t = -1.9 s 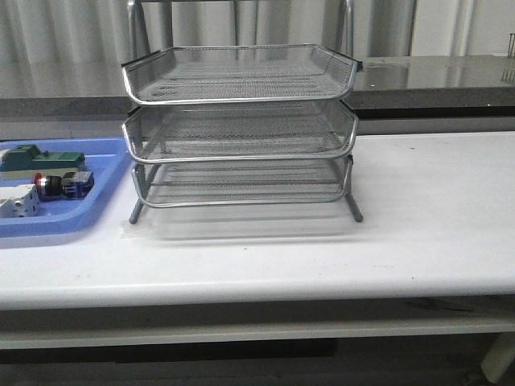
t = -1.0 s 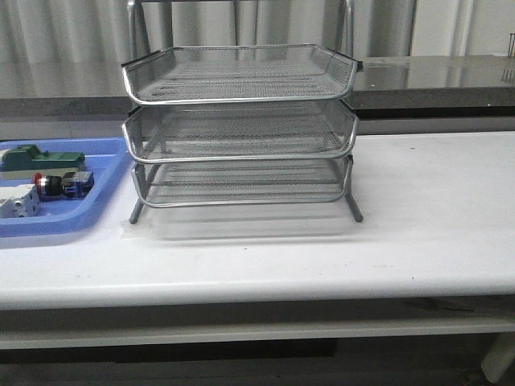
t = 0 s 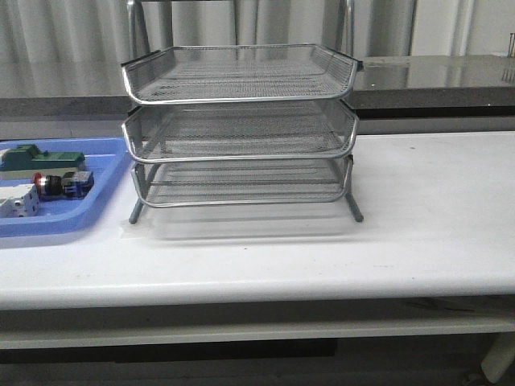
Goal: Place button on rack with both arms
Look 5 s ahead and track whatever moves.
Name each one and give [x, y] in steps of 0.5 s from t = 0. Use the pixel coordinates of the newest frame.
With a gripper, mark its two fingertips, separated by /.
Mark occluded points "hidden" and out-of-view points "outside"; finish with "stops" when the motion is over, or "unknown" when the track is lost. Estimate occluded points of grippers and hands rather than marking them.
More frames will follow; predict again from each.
middle wire mesh tray: [241, 131] [241, 131] [241, 131] [241, 131] [241, 131] [241, 131] [240, 131] [237, 132] [236, 139] [236, 150] [237, 164]
robot's right gripper: outside outside outside [421, 138]/[463, 166] [360, 134]/[393, 159] [337, 142]/[367, 166] [321, 145]/[344, 165] [319, 147]/[332, 160] [320, 157]/[333, 169] [340, 185]/[356, 199] [364, 214]/[383, 230]

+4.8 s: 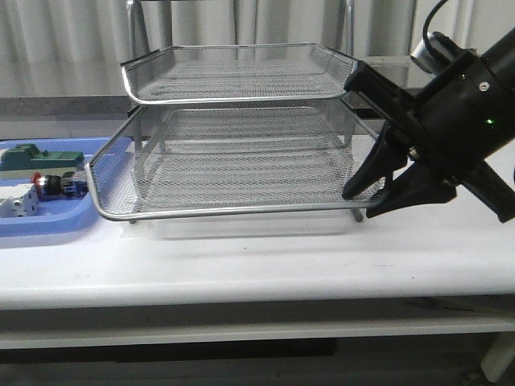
middle wire mesh tray: [237, 162] [237, 168] [237, 173] stops
robot's right gripper: [356, 202]/[374, 217] [365, 219]/[385, 235] [364, 211]/[415, 242] [406, 128]/[459, 154] outside outside outside outside stops

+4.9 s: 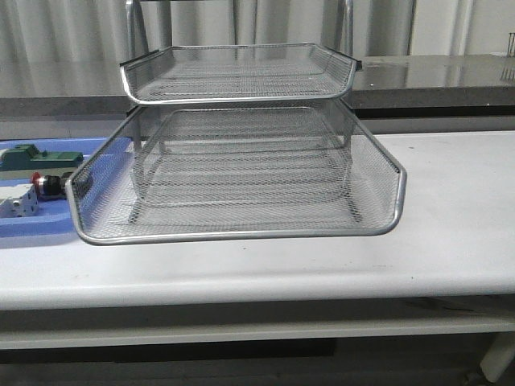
red-capped push button: [63, 185] [63, 185] [63, 185] [63, 185] [63, 185] [63, 185] [63, 185] [61, 185] [55, 183] [42, 107] [35, 61]
robot's left gripper: outside outside outside outside outside/[19, 63] [35, 108]/[58, 128] [45, 145]/[65, 166] [51, 163]/[68, 182] [51, 162]/[60, 172] [35, 86]/[46, 96] outside

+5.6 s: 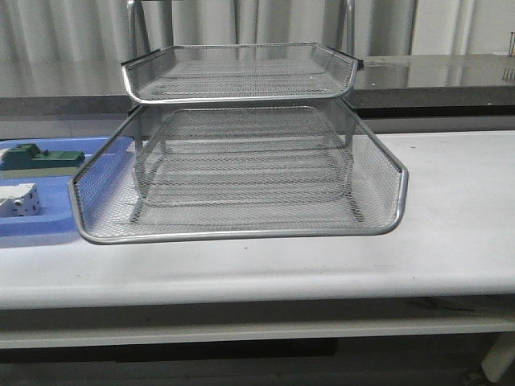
red-capped push button: hidden hidden [197, 98] [214, 137] [216, 152] [217, 168] stops
robot's left gripper: outside outside [200, 69]/[213, 75] [216, 104]/[230, 112] [216, 99]/[235, 110] outside outside outside outside outside outside

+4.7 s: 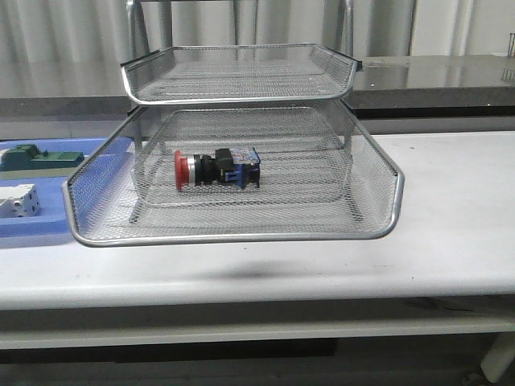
middle wire mesh tray: [235, 175] [235, 175] [235, 175] [235, 175] [235, 175] [235, 175] [235, 175] [234, 163] [237, 139] [238, 132] [239, 130]
red-capped push button: [217, 168] [217, 168] [217, 168] [217, 168] [217, 168] [217, 168] [217, 168] [218, 157] [225, 131] [226, 124] [226, 121]
robot's right gripper: outside outside outside outside outside [451, 173]/[451, 173] [341, 263]/[341, 263] [296, 253]/[296, 253] [262, 202]/[262, 202] [264, 176]/[264, 176] [271, 136]/[271, 136]

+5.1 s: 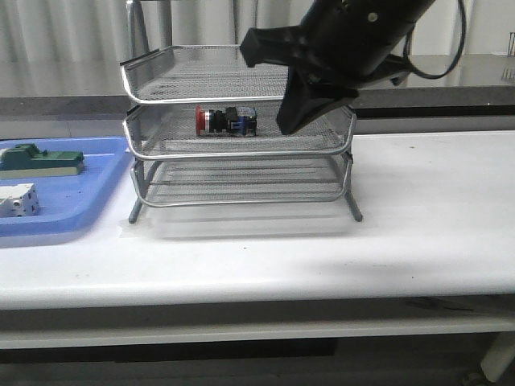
robot's right gripper: [283, 125]/[283, 125] [460, 64]/[460, 64] outside outside outside outside outside outside outside stops

